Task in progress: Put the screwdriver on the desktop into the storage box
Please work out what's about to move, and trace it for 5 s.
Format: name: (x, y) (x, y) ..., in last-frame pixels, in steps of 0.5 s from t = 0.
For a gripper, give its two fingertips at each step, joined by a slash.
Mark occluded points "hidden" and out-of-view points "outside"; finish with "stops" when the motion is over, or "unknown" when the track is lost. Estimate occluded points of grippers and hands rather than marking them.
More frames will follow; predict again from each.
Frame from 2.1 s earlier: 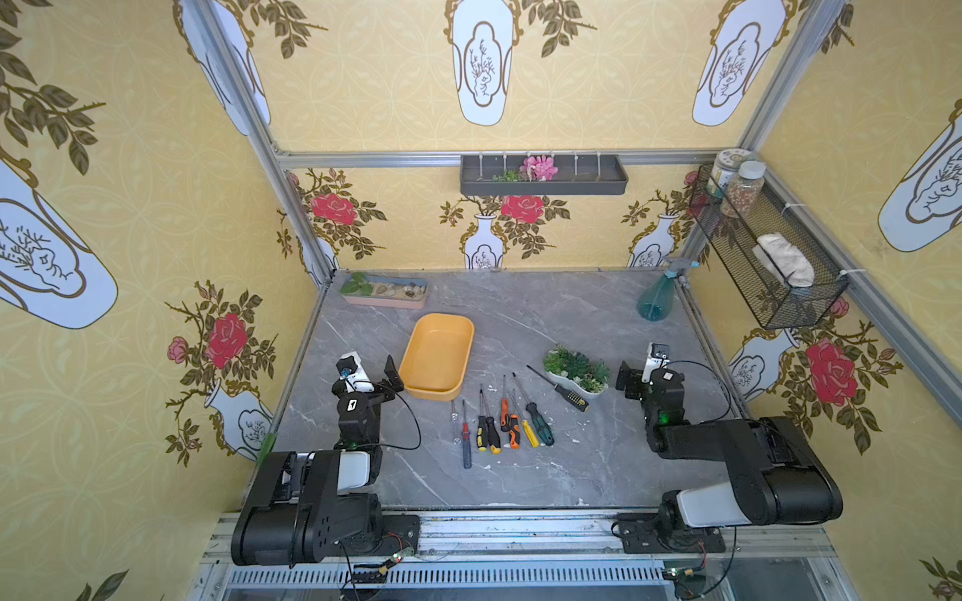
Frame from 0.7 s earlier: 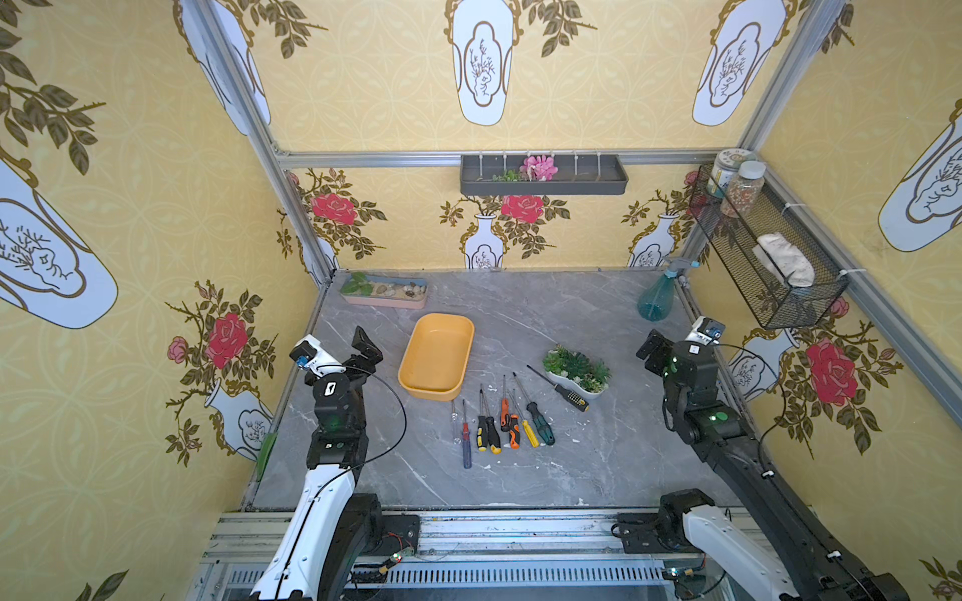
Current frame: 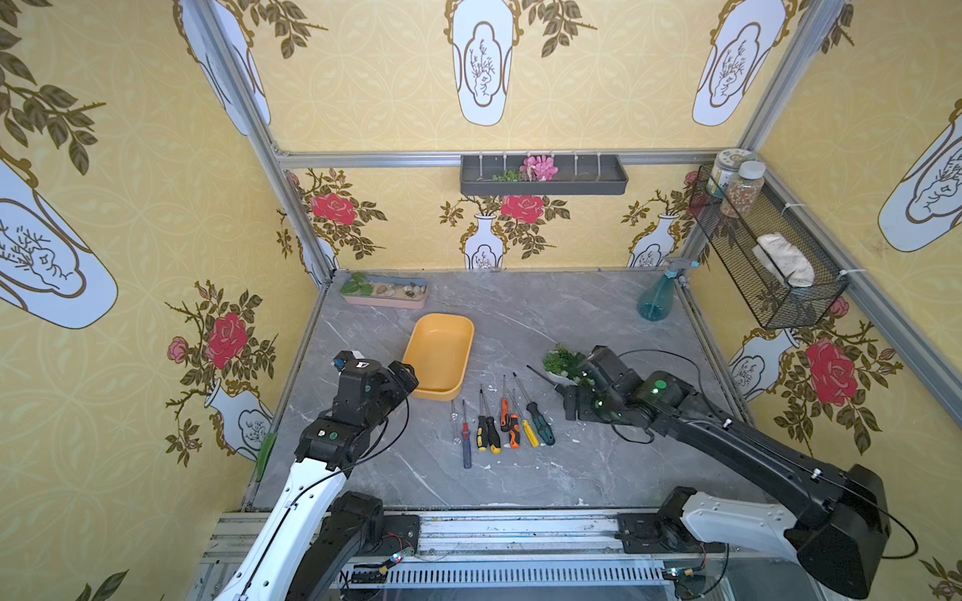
green and black screwdriver: (535, 415) (535, 415) (536, 415) (538, 415) (540, 415) (543, 415) (539, 401) (493, 374) (439, 362) (434, 362) (429, 361)
robot's left gripper: (387, 392)/(412, 368) (427, 438)/(451, 421) (431, 442)/(454, 425) (431, 442)/(454, 425) (430, 443)/(453, 425) (430, 443)/(453, 425) (427, 443)/(450, 425) (414, 433)/(435, 412) (398, 436)/(418, 413) (407, 436)/(428, 415) (430, 428)/(450, 411)
robot's right gripper: (565, 405)/(603, 408) (526, 427)/(552, 424) (533, 420)/(551, 418) (535, 421)/(548, 418) (536, 421)/(546, 419) (541, 421)/(550, 419) (536, 405)/(546, 403) (477, 373)/(487, 372) (433, 360)/(443, 362) (431, 351)/(455, 360) (486, 364)/(512, 369)

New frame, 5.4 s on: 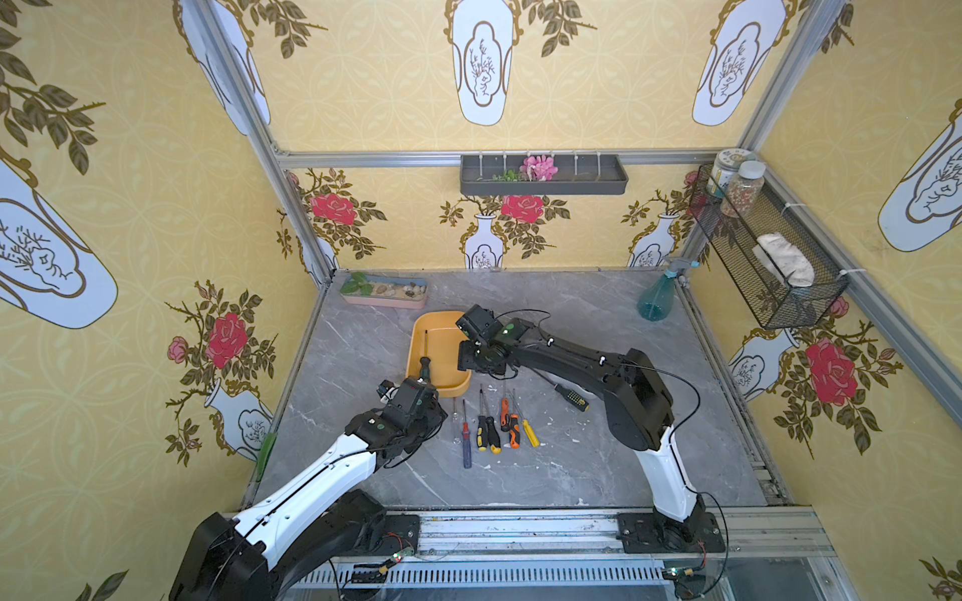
yellow storage box: (440, 353) (443, 353) (450, 345) (469, 335) (483, 338) stops
green and black screwdriver: (425, 361) (426, 361) (434, 352) (455, 342) (468, 346) stops
robot's left gripper: (423, 429)/(441, 409) (417, 431)/(435, 411) (417, 428)/(434, 409) (424, 426)/(443, 408) (437, 426)/(455, 412) (444, 428)/(461, 417) (448, 428)/(462, 420) (449, 426)/(459, 423) (449, 422)/(455, 421) (444, 425)/(450, 423) (443, 410)/(449, 408)
robot's right gripper: (461, 362)/(485, 365) (465, 352)/(475, 353) (477, 347)/(478, 347) (502, 338)/(504, 338) (501, 331)/(522, 335) (527, 357)/(545, 361) (536, 373)/(554, 378) stops

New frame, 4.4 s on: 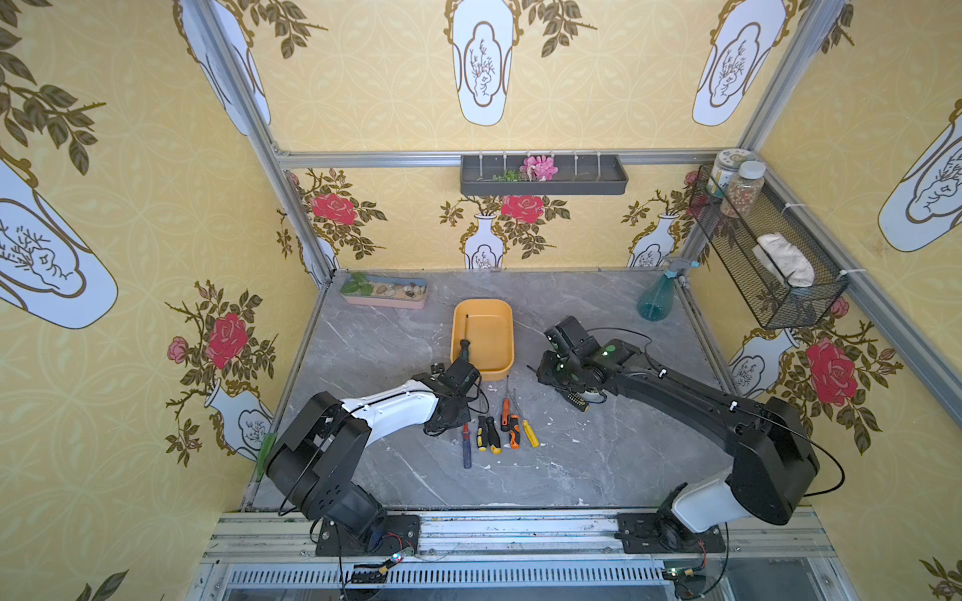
small clear-handled screwdriver: (452, 419) (449, 416) (464, 358) (472, 349) stops
yellow screwdriver: (526, 422) (526, 422) (526, 422) (526, 422) (526, 422) (526, 422) (526, 422) (526, 422) (529, 411) (532, 395) hidden
robot's left gripper: (448, 421)/(454, 420) (441, 419)/(447, 417) (458, 351)/(464, 350) (476, 333)/(482, 333) (471, 338)/(487, 338) (455, 345)/(471, 339) (444, 394)/(457, 383) (443, 394)/(456, 383) (442, 395)/(455, 383) (441, 396)/(454, 385) (436, 400)/(449, 389)
robot's right gripper: (537, 374)/(552, 378) (538, 374)/(552, 378) (539, 373)/(554, 378) (544, 373)/(559, 378) (544, 372)/(560, 378) (524, 400)/(543, 397) (523, 434)/(538, 429) (526, 436)/(534, 432) (537, 426)/(543, 424) (524, 397)/(531, 396) (484, 358)/(489, 359)

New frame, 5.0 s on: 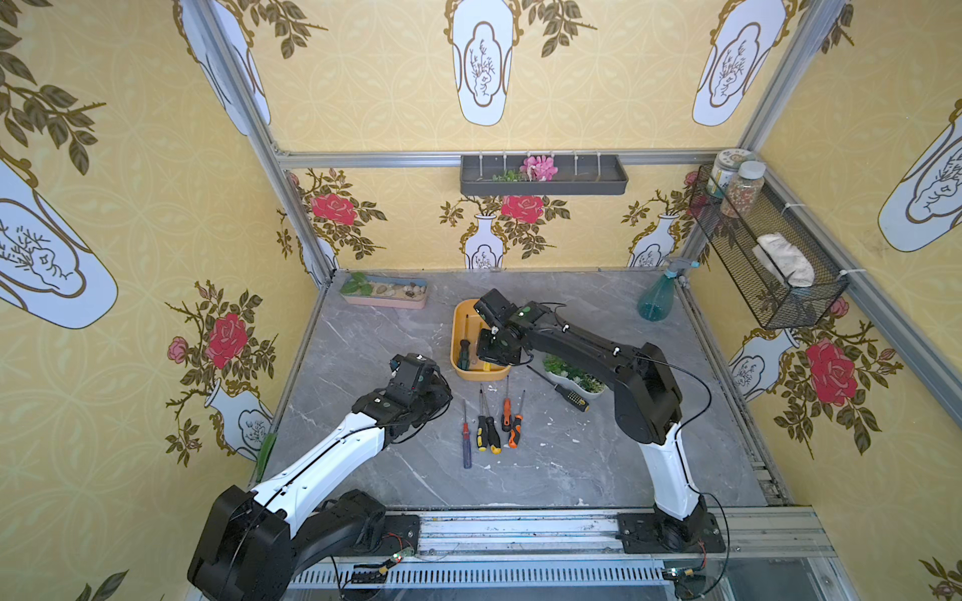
blue and red screwdriver: (466, 436) (466, 436) (466, 436) (466, 436) (466, 436) (466, 436) (464, 416) (472, 348) (483, 339) stops
robot's left gripper: (436, 400)/(449, 389) (434, 400)/(448, 389) (434, 399)/(448, 388) (452, 445)/(469, 437) (459, 454)/(474, 448) (463, 452)/(474, 449) (456, 437)/(464, 435) (469, 346)/(476, 345) (480, 340)/(487, 340) (475, 348)/(489, 350) (468, 327)/(483, 324)
robot's right gripper: (484, 358)/(489, 359) (482, 356)/(489, 358) (482, 345)/(500, 349) (513, 381)/(535, 385) (529, 389)/(551, 393) (532, 389)/(555, 394) (532, 388)/(554, 393) (537, 382)/(558, 387) (547, 381)/(568, 388) (547, 381)/(568, 388) (522, 394)/(543, 397)

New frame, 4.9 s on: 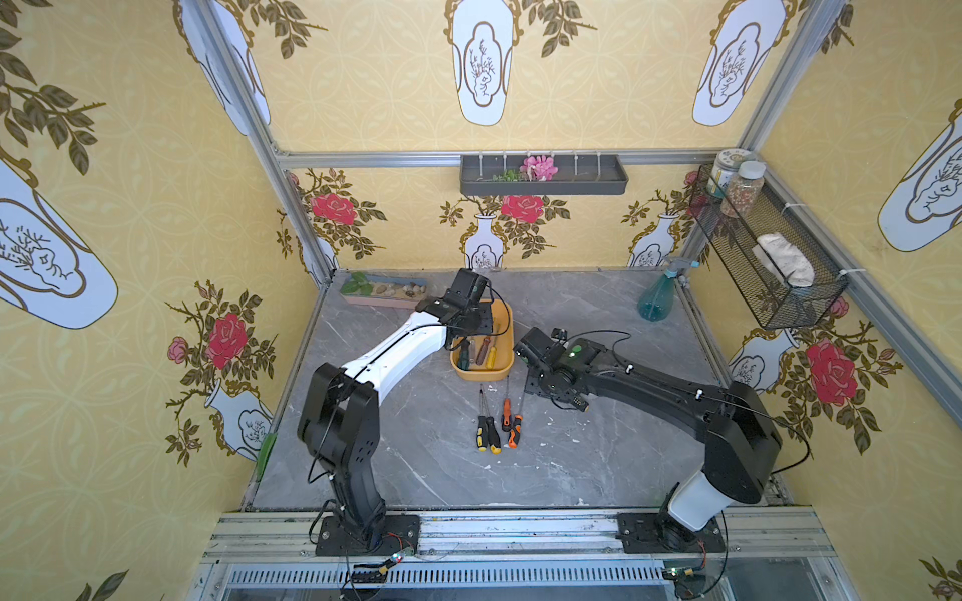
orange screwdriver with black end: (507, 407) (507, 407) (507, 407) (505, 407) (506, 406) (501, 385) (493, 360) (490, 350) stops
black and orange screwdriver: (517, 424) (517, 424) (517, 424) (517, 424) (517, 424) (530, 424) (547, 424) (558, 421) (567, 417) (575, 413) (577, 412)
robot's left gripper: (473, 322)/(488, 321) (453, 373)/(466, 365) (450, 395)/(461, 384) (450, 396)/(461, 385) (450, 395)/(460, 384) (447, 397)/(457, 386) (444, 404)/(455, 393) (443, 405)/(455, 395) (444, 402)/(457, 393) (460, 417)/(474, 411) (473, 436)/(487, 432)
robot's right gripper: (532, 384)/(553, 389) (514, 423)/(533, 424) (500, 409)/(514, 409) (500, 411)/(510, 411) (503, 407)/(509, 407) (508, 405)/(515, 405) (492, 364)/(498, 366) (487, 341)/(492, 343) (479, 344)/(497, 349) (500, 345)/(519, 349) (531, 382)/(551, 386)

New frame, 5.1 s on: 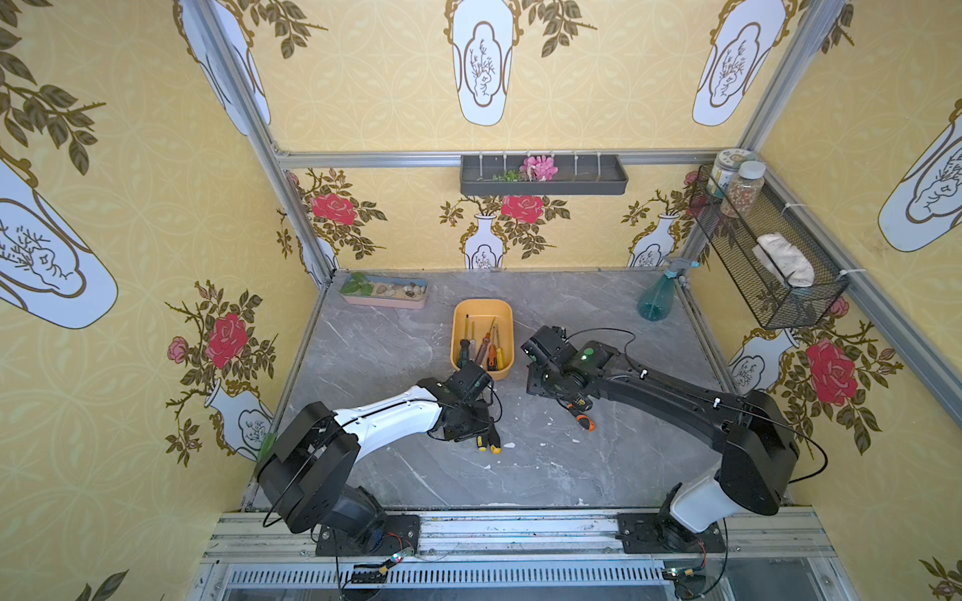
small yellow and black screwdriver: (481, 428) (476, 427) (474, 427) (460, 412) (465, 353) (472, 343) (477, 347) (479, 349) (479, 349) hidden hidden
black screwdriver with yellow end: (490, 425) (489, 427) (489, 425) (489, 424) (470, 431) (462, 434) (457, 435) (457, 436) (457, 436) (461, 426) (470, 409)
robot's left gripper: (474, 433)/(488, 429) (471, 431)/(484, 428) (470, 428)/(477, 427) (456, 419)/(463, 418) (456, 343)/(463, 342) (472, 336)/(479, 336) (470, 346)/(486, 345) (437, 321)/(454, 314) (396, 361)/(410, 348) (385, 372)/(397, 355) (384, 374)/(397, 357)
robot's right gripper: (531, 383)/(551, 387) (533, 382)/(554, 387) (533, 380)/(553, 385) (532, 382)/(551, 386) (524, 379)/(543, 382) (524, 375)/(543, 379) (525, 374)/(545, 378) (491, 382)/(512, 382) (448, 425)/(469, 418) (452, 440)/(468, 434) (462, 436)/(468, 434)

